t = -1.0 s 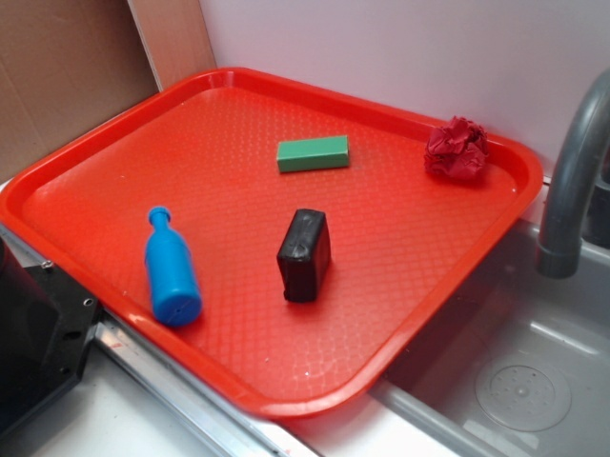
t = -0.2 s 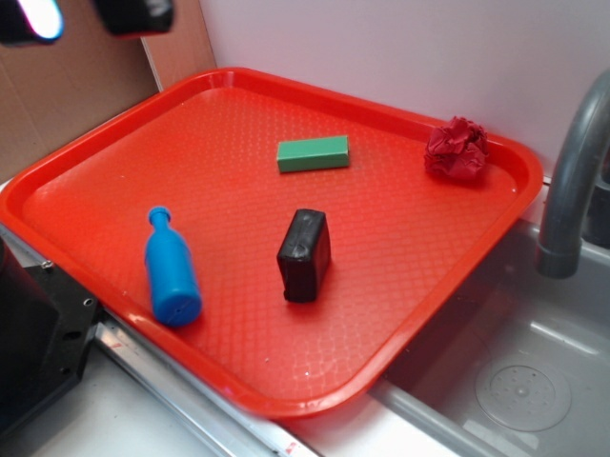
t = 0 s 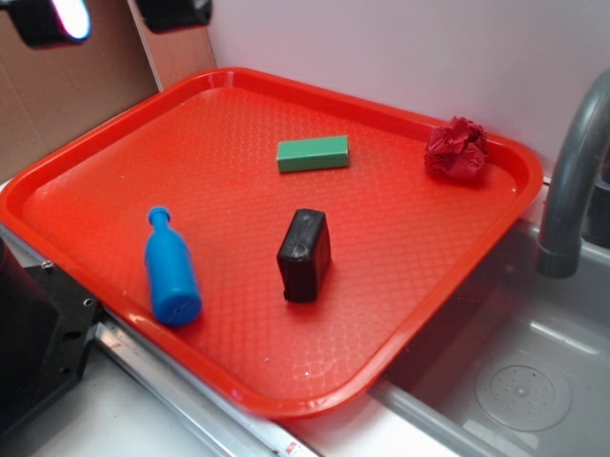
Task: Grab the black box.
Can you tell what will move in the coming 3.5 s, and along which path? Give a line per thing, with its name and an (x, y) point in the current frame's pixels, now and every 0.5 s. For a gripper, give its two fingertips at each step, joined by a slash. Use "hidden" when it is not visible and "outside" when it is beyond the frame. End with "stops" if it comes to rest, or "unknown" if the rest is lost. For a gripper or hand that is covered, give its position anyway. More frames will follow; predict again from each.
black box: (304, 255) (304, 255) (304, 255) (304, 255) (304, 255) (293, 256) (276, 260) (203, 119)
robot's right gripper: (94, 46)/(189, 32) (99, 45)/(194, 30) (209, 158)/(295, 174) (278, 211)/(354, 227) (291, 253)/(363, 268) (280, 265)/(349, 280) (281, 279)/(325, 287) (233, 171)/(273, 183)

